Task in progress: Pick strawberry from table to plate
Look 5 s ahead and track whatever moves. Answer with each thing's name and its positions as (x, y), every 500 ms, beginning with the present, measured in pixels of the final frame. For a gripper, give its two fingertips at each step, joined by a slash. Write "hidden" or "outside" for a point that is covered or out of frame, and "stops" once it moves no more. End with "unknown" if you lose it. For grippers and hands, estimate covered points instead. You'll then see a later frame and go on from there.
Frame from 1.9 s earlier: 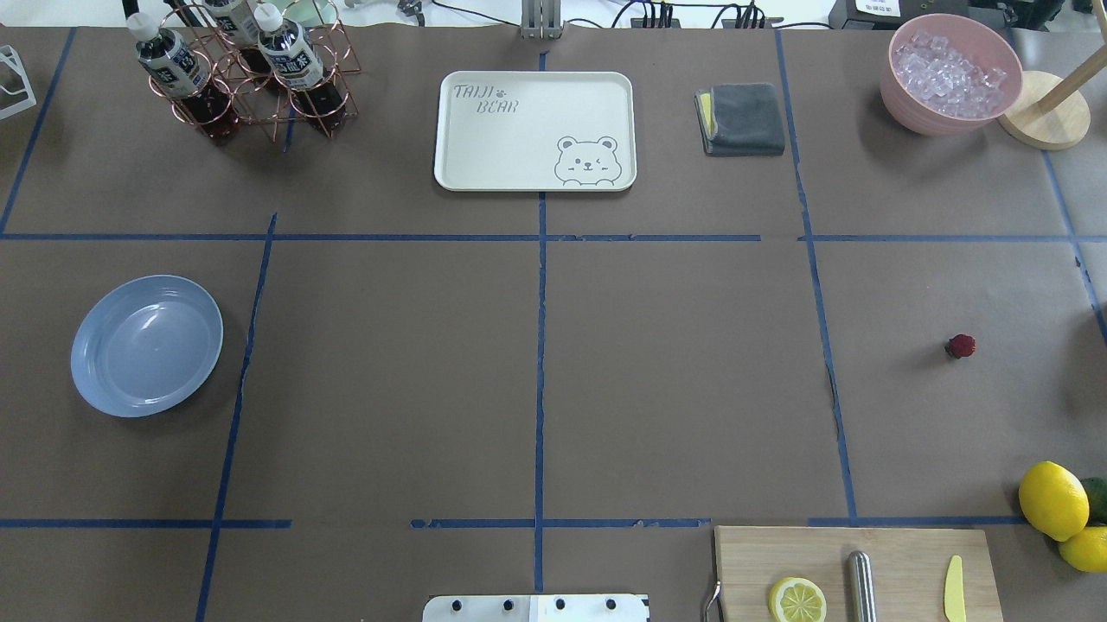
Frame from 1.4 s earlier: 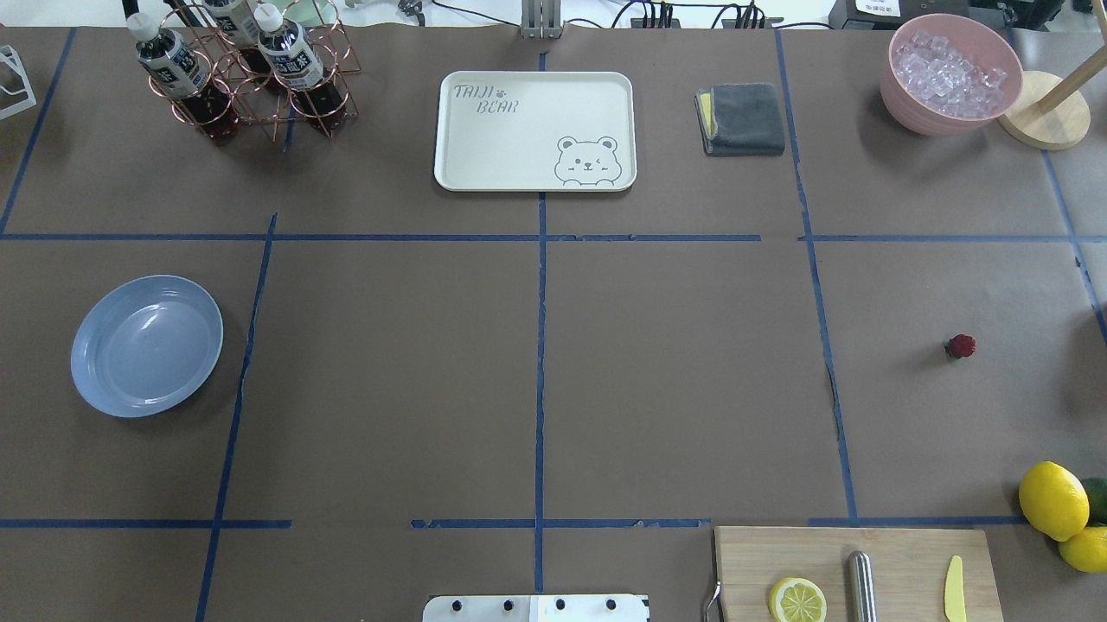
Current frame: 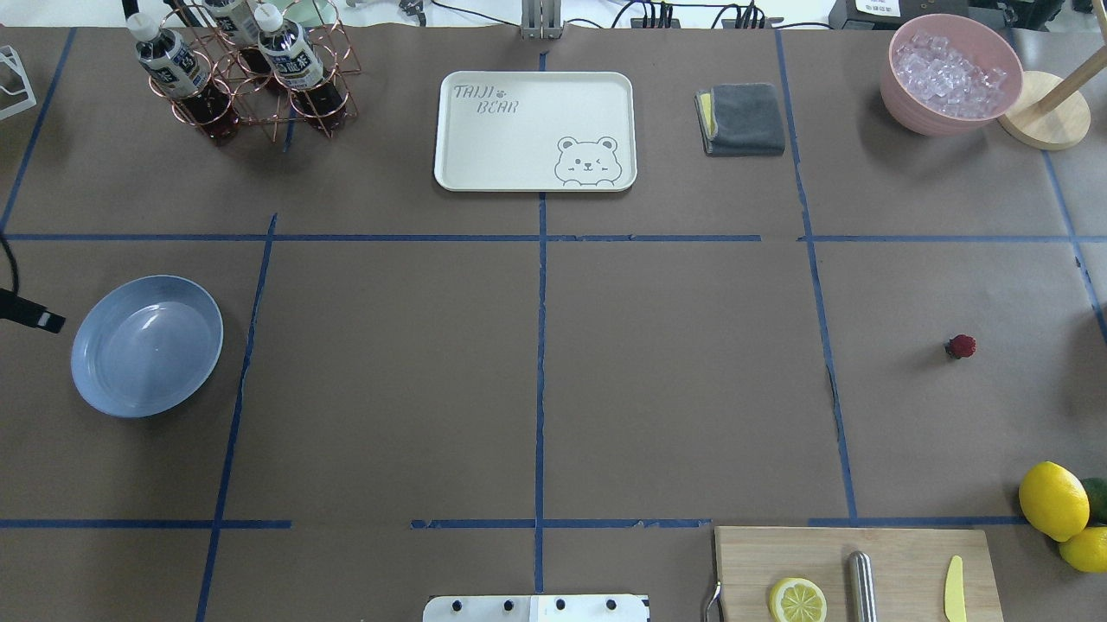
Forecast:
blue plate: (147, 346) (169, 342) (192, 338) (249, 327) (429, 315) (549, 350) (554, 361) (543, 364) stops
robot's left gripper: (7, 306)/(53, 324) (73, 333)/(117, 347) (107, 342)/(121, 347) (162, 309)/(164, 309) (358, 325)/(361, 324) (485, 363)/(488, 362) (488, 371)/(490, 371) (472, 375)/(475, 374) (462, 374)/(497, 367) stops
robot's right gripper: outside outside outside outside outside outside outside outside (1086, 349)/outside (995, 361)/(1052, 351) (949, 359)/(1008, 355)

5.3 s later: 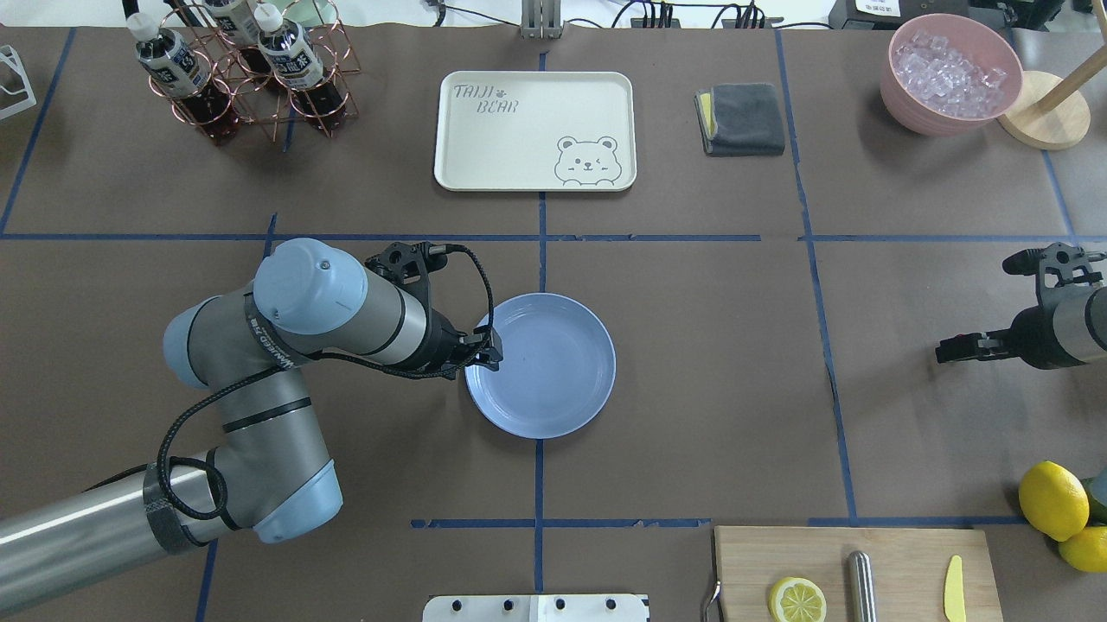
robot's left gripper: (458, 373)/(498, 365) (458, 373)/(498, 365) (457, 370)/(498, 362) (424, 341)/(462, 333) (334, 318)/(373, 314) (297, 314)/(344, 309) (287, 315)/(348, 307) (289, 315)/(350, 307) (283, 316)/(344, 308) (273, 315)/(334, 307) (154, 271)/(218, 279)
robot's right gripper: (941, 359)/(999, 356) (937, 354)/(980, 352) (934, 343)/(955, 342) (819, 327)/(840, 331) (619, 349)/(641, 356) (520, 357)/(542, 367) (517, 356)/(538, 366) (526, 359)/(547, 368) (520, 356)/(557, 373) (518, 340)/(580, 367) (659, 318)/(733, 337)

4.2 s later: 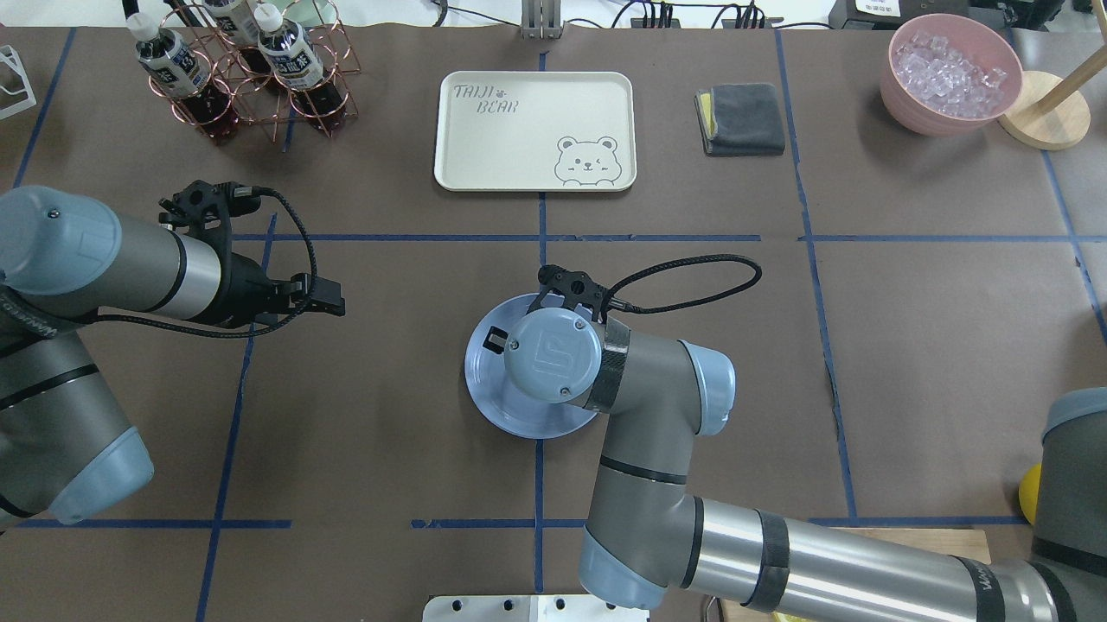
robot's left gripper: (282, 316)/(343, 308) (254, 308)/(316, 302) (78, 248)/(144, 266) outside outside outside outside outside outside stops
robot's right gripper: (516, 353)/(564, 375) (545, 332)/(611, 358) (729, 308)/(805, 322) (974, 275)/(1056, 273) outside outside outside outside outside outside outside

